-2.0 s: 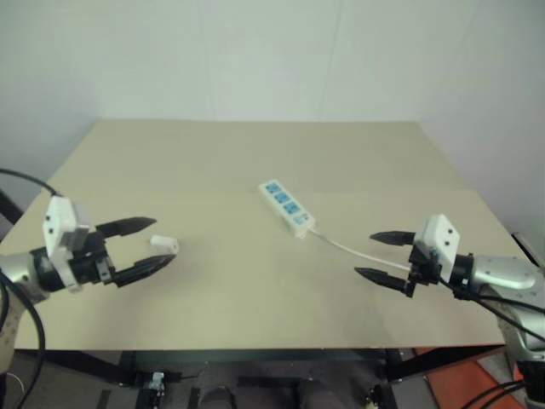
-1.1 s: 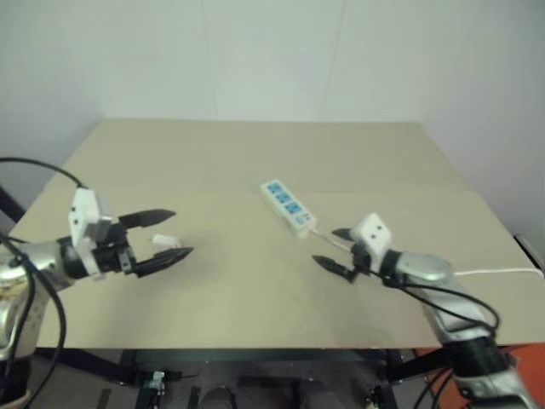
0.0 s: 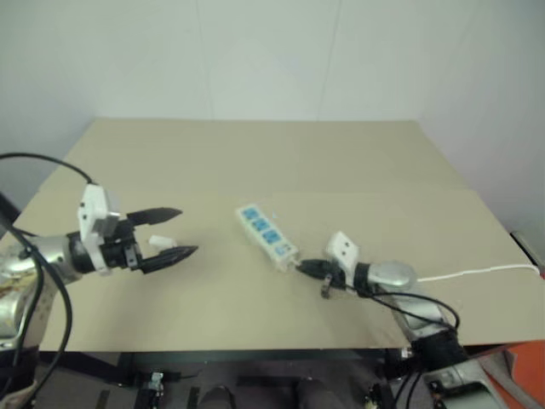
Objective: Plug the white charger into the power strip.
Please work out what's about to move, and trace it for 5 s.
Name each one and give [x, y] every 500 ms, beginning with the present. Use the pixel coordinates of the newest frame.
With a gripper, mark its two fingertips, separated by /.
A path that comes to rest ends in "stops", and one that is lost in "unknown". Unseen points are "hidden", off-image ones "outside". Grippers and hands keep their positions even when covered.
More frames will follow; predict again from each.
white power strip with blue sockets: [267, 238] [259, 255] [259, 255] [258, 255] [253, 256] [247, 257] [251, 264] [243, 274] stops
white charger: [163, 245] [167, 244] [167, 244] [166, 244] [162, 245] [156, 248] [160, 247] [154, 248] stops
left gripper: [198, 247]/[182, 211] [200, 245]/[185, 210] [199, 244]/[185, 207] [198, 245]/[183, 209] [197, 247]/[182, 211] [191, 245]/[176, 208] [171, 238]/[167, 200] [160, 244]/[171, 208] [157, 251]/[170, 219] [159, 259]/[169, 228] [155, 268]/[165, 236]
right gripper: [295, 268]/[299, 262] [301, 286]/[312, 256] [268, 272]/[287, 247] [261, 272]/[281, 248] [259, 279]/[279, 254] [255, 275]/[272, 251] [264, 282]/[276, 253] [261, 291]/[267, 259] stops

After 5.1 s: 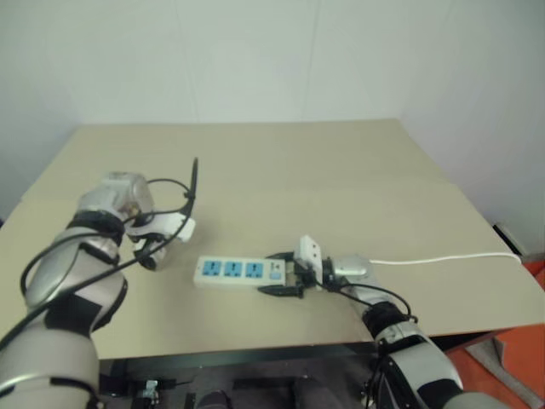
white charger: [152, 250] [153, 249] [243, 192] [244, 208] [240, 241] [249, 258] [252, 263] [252, 267] [251, 270] stops
left gripper: [154, 269]/[164, 238] [159, 260]/[163, 244] [251, 200]/[253, 187] [255, 212]/[255, 198] [252, 242]/[253, 228] [260, 259]/[260, 247] [263, 265]/[263, 252] [263, 269]/[263, 256] [262, 272]/[261, 259] [259, 274]/[259, 261] [258, 268]/[257, 253]

